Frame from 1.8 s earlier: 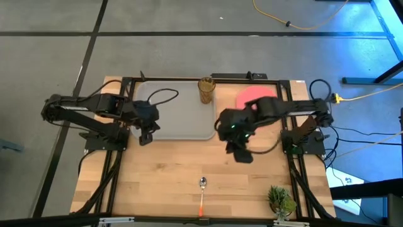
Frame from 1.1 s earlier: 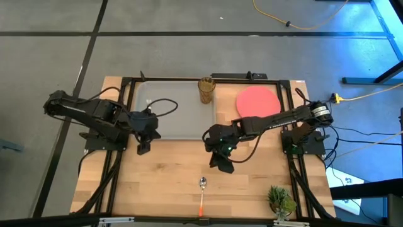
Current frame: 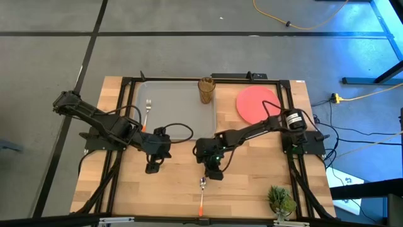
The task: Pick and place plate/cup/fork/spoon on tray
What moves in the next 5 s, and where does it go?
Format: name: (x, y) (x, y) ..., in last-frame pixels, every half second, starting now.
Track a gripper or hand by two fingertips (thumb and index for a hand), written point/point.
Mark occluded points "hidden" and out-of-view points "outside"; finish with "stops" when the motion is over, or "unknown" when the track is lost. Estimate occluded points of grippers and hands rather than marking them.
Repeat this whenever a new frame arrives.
spoon with orange handle: (202, 195) (202, 195) (202, 195) (202, 195) (203, 195) (203, 194) (193, 181) (176, 154) (176, 159) (177, 164) (177, 166)
robot's left gripper: (171, 157)/(171, 157) (171, 157)/(171, 157) (171, 157)/(171, 157) (171, 157)/(171, 157) (171, 157)/(171, 157) (171, 157)/(171, 157) (168, 157)/(168, 157) (158, 150)/(158, 150) stops
robot's right gripper: (206, 178)/(205, 176) (204, 181)/(204, 179) (203, 179)/(202, 177) (204, 178)/(203, 176) (204, 180)/(204, 178) (202, 178)/(202, 178) (192, 165)/(192, 165) (180, 139)/(180, 139) (181, 144)/(181, 144) (180, 151)/(180, 151) (178, 150)/(178, 149)

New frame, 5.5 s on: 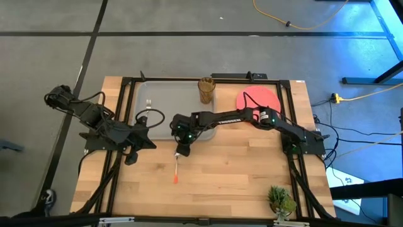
person's hand: outside (48, 108)/(47, 116) (98, 57)/(95, 63) outside outside outside outside outside outside outside outside
robot's left gripper: (156, 148)/(156, 148) (155, 148)/(155, 148) (155, 148)/(155, 148) (155, 148)/(155, 148) (154, 148)/(154, 148) (153, 149)/(153, 149) (162, 147)/(162, 148) (173, 152)/(173, 153) (173, 153)/(173, 153) (170, 151)/(171, 153) (173, 148)/(174, 150)
robot's right gripper: (178, 150)/(178, 149) (178, 148)/(178, 147) (178, 148)/(178, 147) (176, 151)/(177, 149) (173, 147)/(173, 145) (180, 140)/(180, 138) (193, 133)/(193, 130) (218, 135)/(218, 132) (233, 136)/(233, 133) stops

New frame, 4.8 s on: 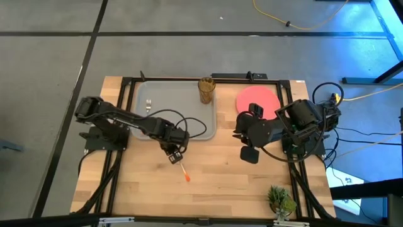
spoon with orange handle: (181, 164) (181, 164) (181, 164) (182, 164) (184, 164) (181, 160) (178, 155) (171, 141) (164, 122) (152, 116) (152, 118)
robot's left gripper: (172, 150)/(173, 151) (174, 147)/(175, 149) (175, 148)/(176, 150) (176, 150)/(177, 151) (176, 149)/(176, 151) (172, 150)/(172, 150) (165, 144)/(165, 144) (159, 128)/(159, 128) (157, 110)/(157, 110) (148, 102)/(148, 102) (151, 104)/(151, 104)

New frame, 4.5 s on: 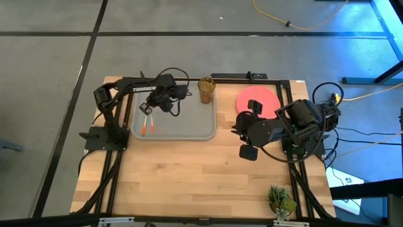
robot's left gripper: (148, 102)/(148, 102) (151, 104)/(151, 104) (154, 106)/(154, 106) (156, 106)/(156, 106) (156, 108)/(156, 108) (156, 104)/(155, 105) (161, 113)/(160, 114) (167, 123)/(167, 123) (163, 127)/(163, 127) (159, 126)/(159, 126) (156, 124)/(156, 124)

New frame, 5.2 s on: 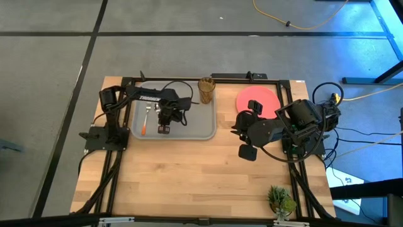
robot's left gripper: (161, 125)/(161, 125) (160, 127)/(160, 127) (158, 128)/(158, 128) (166, 124)/(166, 124) (176, 122)/(176, 122) (164, 122)/(164, 122) (161, 117)/(161, 117) (161, 109)/(161, 109) (160, 103)/(160, 103) stops
robot's right gripper: (231, 133)/(232, 130) (231, 133)/(232, 130) (231, 133)/(232, 130) (233, 131)/(233, 128) (237, 128)/(238, 125) (238, 128)/(240, 125) (244, 122)/(249, 119) (241, 120)/(245, 116) (244, 122)/(248, 118) (248, 120)/(248, 119) (248, 116)/(248, 115)

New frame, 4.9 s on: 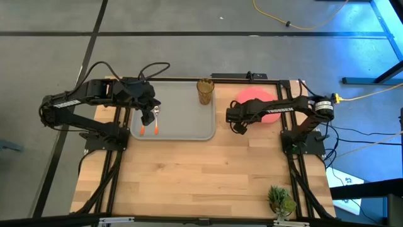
pink plate: (258, 105) (244, 91) (226, 81) (192, 84) (171, 105) (176, 120) (180, 120) (180, 118) stops
robot's left gripper: (160, 103)/(160, 103) (160, 103)/(160, 103) (159, 103)/(159, 103) (156, 102)/(156, 102) (145, 95)/(145, 95) (136, 91)/(136, 91) (136, 91)/(136, 91) (136, 91)/(136, 91) (136, 91)/(136, 91) (136, 92)/(136, 92) (143, 113)/(143, 113)
robot's right gripper: (248, 116)/(248, 116) (248, 109)/(248, 109) (226, 98)/(227, 98) (198, 102)/(198, 102) (183, 120)/(183, 120) (183, 133)/(182, 133) (186, 137)/(186, 136) (186, 134)/(186, 133) (186, 137)/(186, 135) (188, 133)/(187, 131) (188, 118)/(188, 118)

